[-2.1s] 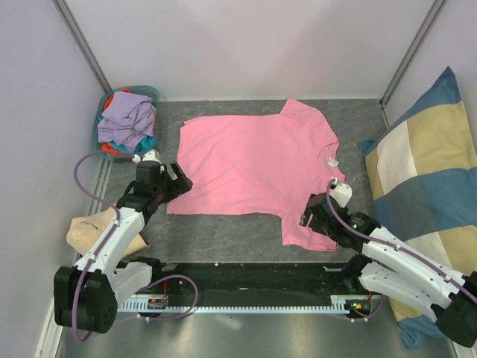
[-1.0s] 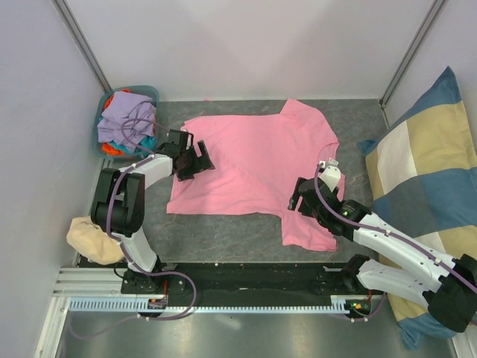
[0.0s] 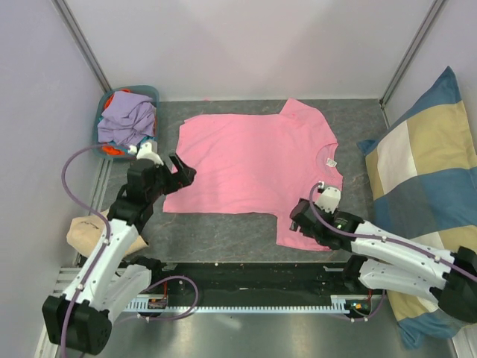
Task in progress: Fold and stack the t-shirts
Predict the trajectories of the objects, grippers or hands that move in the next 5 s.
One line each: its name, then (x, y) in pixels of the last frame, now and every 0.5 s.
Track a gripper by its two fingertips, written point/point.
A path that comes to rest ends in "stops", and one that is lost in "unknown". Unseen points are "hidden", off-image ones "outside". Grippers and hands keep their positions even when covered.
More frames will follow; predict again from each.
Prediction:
robot's left gripper: (174, 179)/(195, 171) (173, 199)/(194, 190) (182, 188)/(202, 180) (190, 178)/(209, 169) (184, 179)/(203, 170) (177, 178)/(197, 168) (175, 169)/(195, 158) (175, 167)/(195, 157) (177, 175)/(197, 165) (179, 177)/(199, 167) (181, 178)/(200, 169)
robot's right gripper: (295, 222)/(317, 228) (303, 228)/(325, 236) (295, 213)/(318, 221) (296, 210)/(320, 216) (294, 209)/(319, 214) (295, 208)/(319, 214) (296, 214)/(321, 220) (302, 230)/(326, 237) (297, 219)/(321, 227) (305, 227)/(328, 237) (303, 232)/(325, 243)

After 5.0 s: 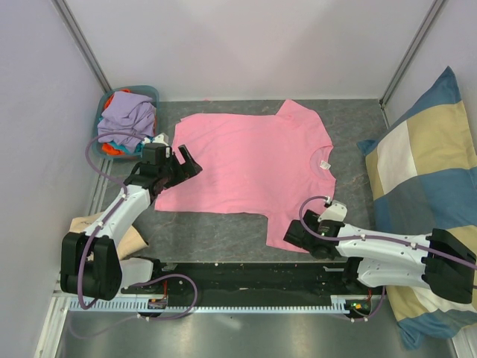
robot's left gripper: (181, 178)/(200, 169) (182, 180)/(202, 170) (184, 181)/(203, 172) (184, 181)/(204, 172) (184, 181)/(204, 172) (183, 189)/(202, 178) (162, 206)/(179, 191) (153, 215)/(166, 202) (154, 214)/(165, 203) (152, 211)/(163, 200) (158, 205)/(159, 204)
robot's right gripper: (303, 232)/(325, 243) (302, 238)/(321, 248) (297, 245)/(316, 254) (299, 252)/(314, 257) (301, 256)/(308, 258) (301, 254)/(301, 255) (294, 248)/(295, 249) stops

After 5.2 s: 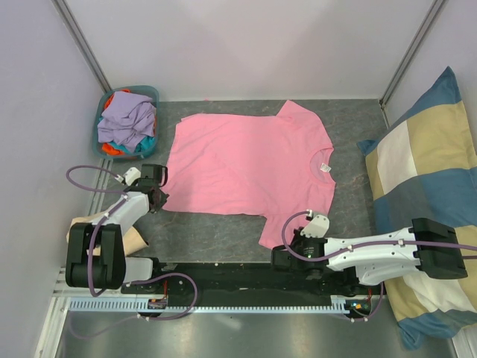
pink t-shirt: (253, 169) (253, 167) (252, 160) (251, 155) stops
robot's left gripper: (159, 204)/(159, 204) (156, 193)/(156, 193) (155, 183)/(155, 183) (157, 174)/(157, 174) (160, 170)/(160, 170) (163, 163)/(163, 163) (164, 159)/(164, 159) (164, 161)/(164, 161) (164, 160)/(164, 160) (165, 161)/(165, 161) (155, 167)/(173, 153)
robot's right gripper: (294, 245)/(294, 246) (308, 225)/(308, 225) (322, 199)/(322, 200) (319, 185)/(320, 185) (320, 176)/(320, 176) (321, 170)/(321, 170) (319, 165)/(320, 165) (317, 158)/(318, 158) (316, 153)/(317, 154) (314, 148)/(315, 148) (310, 137)/(323, 141)

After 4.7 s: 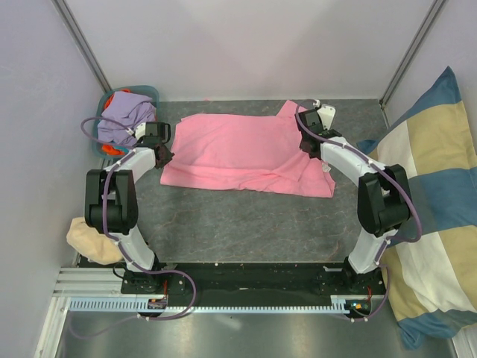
robot's left gripper: (165, 162)/(165, 161) (152, 163)/(170, 147) (159, 182)/(178, 167) (159, 181)/(178, 167) (159, 181)/(178, 167) (159, 181)/(178, 167) (159, 181)/(179, 167) (160, 181)/(179, 167) (162, 186)/(181, 171) (164, 190)/(182, 176) (164, 190)/(183, 176)
robot's right gripper: (313, 146)/(314, 147) (314, 134)/(328, 139) (301, 166)/(312, 170) (295, 175)/(303, 178) (295, 178)/(300, 180) (297, 178)/(297, 178) (283, 155)/(283, 155) (277, 151)/(278, 151) (281, 142)/(300, 146) (312, 183)/(330, 192) (319, 186)/(336, 197)

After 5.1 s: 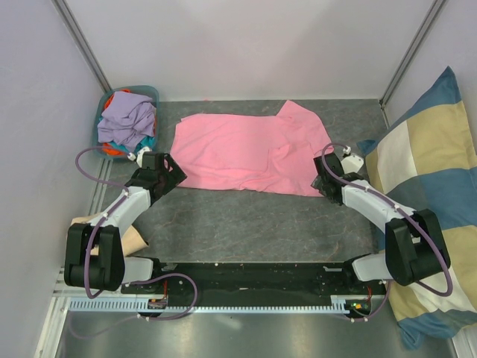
pink t-shirt: (250, 151) (250, 151) (250, 151) (250, 151) (250, 151) (250, 151) (251, 155) (251, 162) (252, 170) (253, 175) (254, 177)
robot's left gripper: (164, 190)/(183, 176) (164, 190)/(183, 176) (162, 190)/(181, 176) (160, 195)/(178, 180) (155, 191)/(172, 176) (161, 184)/(168, 177) (165, 183)/(165, 183) (162, 201)/(162, 201) (154, 207)/(154, 207) (156, 218)/(156, 218) (156, 220)/(156, 220)
robot's right gripper: (321, 186)/(337, 196) (325, 192)/(336, 199) (328, 196)/(328, 196) (328, 196)/(328, 196) (328, 196)/(328, 196) (328, 196)/(328, 196) (329, 196)/(329, 196) (334, 201)/(334, 201) (342, 209)/(342, 209) (344, 214)/(344, 214) (345, 215)/(345, 215)

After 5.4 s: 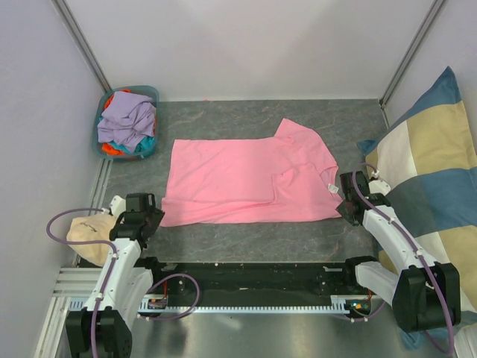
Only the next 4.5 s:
robot's left gripper: (151, 228)/(159, 214) (140, 206)/(153, 184) (148, 194)/(164, 176) (160, 157)/(177, 143) (164, 157)/(181, 144) (165, 158)/(182, 145) stops
robot's right gripper: (343, 212)/(350, 218) (338, 187)/(358, 204) (322, 176)/(344, 187) (301, 133)/(322, 140) (284, 124)/(301, 126) (278, 120)/(294, 120) (278, 122)/(294, 121) (276, 114)/(292, 113) (276, 118)/(289, 117) (278, 118)/(287, 119)

